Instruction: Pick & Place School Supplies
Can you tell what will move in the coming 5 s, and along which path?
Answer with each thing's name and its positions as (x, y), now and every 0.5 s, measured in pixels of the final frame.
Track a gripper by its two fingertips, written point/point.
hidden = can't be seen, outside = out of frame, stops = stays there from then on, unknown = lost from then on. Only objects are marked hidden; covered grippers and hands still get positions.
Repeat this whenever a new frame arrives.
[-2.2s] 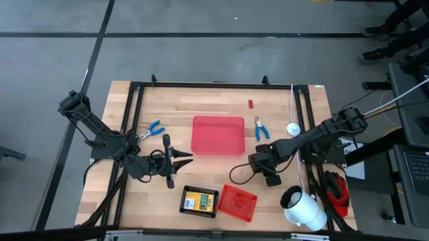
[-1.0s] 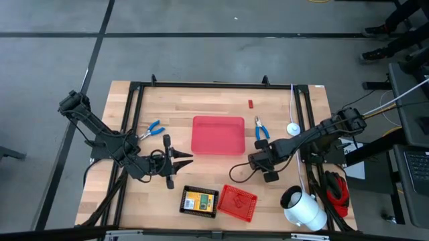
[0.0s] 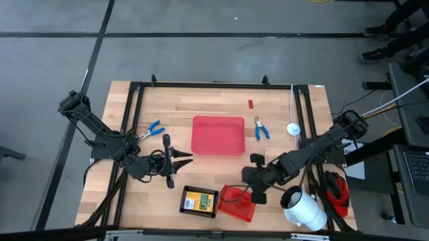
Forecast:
robot's left gripper: (193, 155)/(193, 159) (193, 156)/(193, 160) (193, 156)/(193, 160) (193, 156)/(193, 160) (193, 156)/(193, 160) (192, 152)/(192, 156) (184, 136)/(186, 140) (186, 136)/(187, 139) stops
robot's right gripper: (246, 182)/(246, 181) (242, 205)/(242, 204) (240, 206)/(240, 197) (241, 205)/(241, 199) (242, 158)/(244, 152) (243, 118)/(247, 114) (248, 105)/(252, 103) stops

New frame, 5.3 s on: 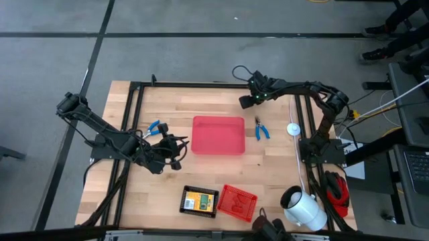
robot's left gripper: (188, 137)/(189, 141) (188, 137)/(190, 141) (189, 138)/(190, 141) (191, 139)/(192, 142) (190, 139)/(192, 142) (189, 141)/(190, 145) (189, 146)/(189, 150) (188, 147)/(189, 151) (188, 147)/(189, 151) (189, 148)/(190, 152) (189, 155)/(189, 159)
robot's right gripper: (247, 102)/(251, 101) (247, 102)/(251, 100) (248, 104)/(252, 103) (251, 105)/(254, 104) (252, 106)/(253, 106) (255, 157)/(255, 157) (248, 199)/(248, 198) (242, 201)/(244, 197) (240, 205)/(242, 201) (265, 144)/(268, 140) (267, 129)/(271, 125)

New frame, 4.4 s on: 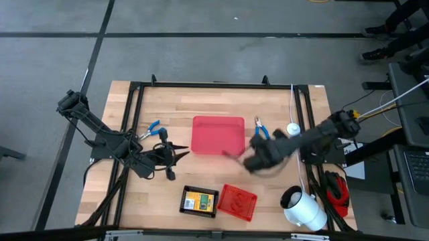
blue-handled cutting pliers: (261, 129) (261, 129) (261, 129) (261, 129) (258, 128) (237, 130) (228, 128) (228, 129) (229, 131) stops
robot's left gripper: (189, 147)/(190, 151) (189, 154)/(189, 158) (187, 158)/(188, 162) (187, 158)/(188, 162) (187, 157)/(188, 161) (185, 139)/(186, 142) (185, 137)/(186, 139) (174, 133)/(175, 136) (161, 130)/(163, 132) (157, 127)/(160, 132) (160, 132)/(161, 134)
robot's right gripper: (261, 149)/(264, 146) (266, 130)/(271, 127) (266, 133)/(271, 131) (266, 132)/(269, 131) (262, 130)/(264, 130) (241, 135)/(242, 134) (233, 131)/(235, 130) (231, 131)/(238, 124) (239, 147)/(242, 140) (243, 162)/(242, 154) (247, 169)/(245, 160)

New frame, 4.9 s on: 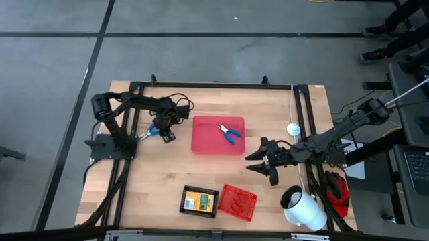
blue-handled long-nose pliers: (152, 131) (176, 118) (204, 132) (212, 141) (217, 148) stops
robot's left gripper: (158, 130)/(160, 134) (181, 120)/(182, 121) (211, 126)/(212, 127) (217, 137)/(218, 140) (207, 130)/(209, 137) (200, 140)/(199, 148) (182, 142)/(180, 149) (176, 142)/(174, 147) (175, 139)/(175, 143) stops
robot's right gripper: (246, 168)/(245, 159) (249, 173)/(248, 164) (251, 174)/(250, 165) (253, 178)/(251, 169) (257, 184)/(254, 175) (270, 190)/(267, 180) (271, 188)/(269, 177) (270, 190)/(268, 179) (270, 190)/(269, 178) (252, 164)/(252, 154) (254, 154)/(252, 145)

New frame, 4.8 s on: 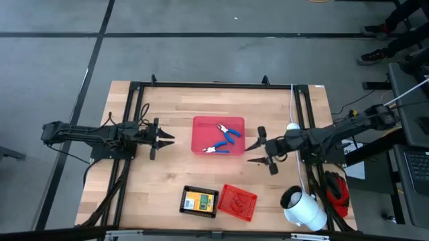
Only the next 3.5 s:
robot's right gripper: (246, 161)/(244, 151) (262, 158)/(259, 148) (269, 153)/(266, 144) (267, 142)/(267, 134) stops

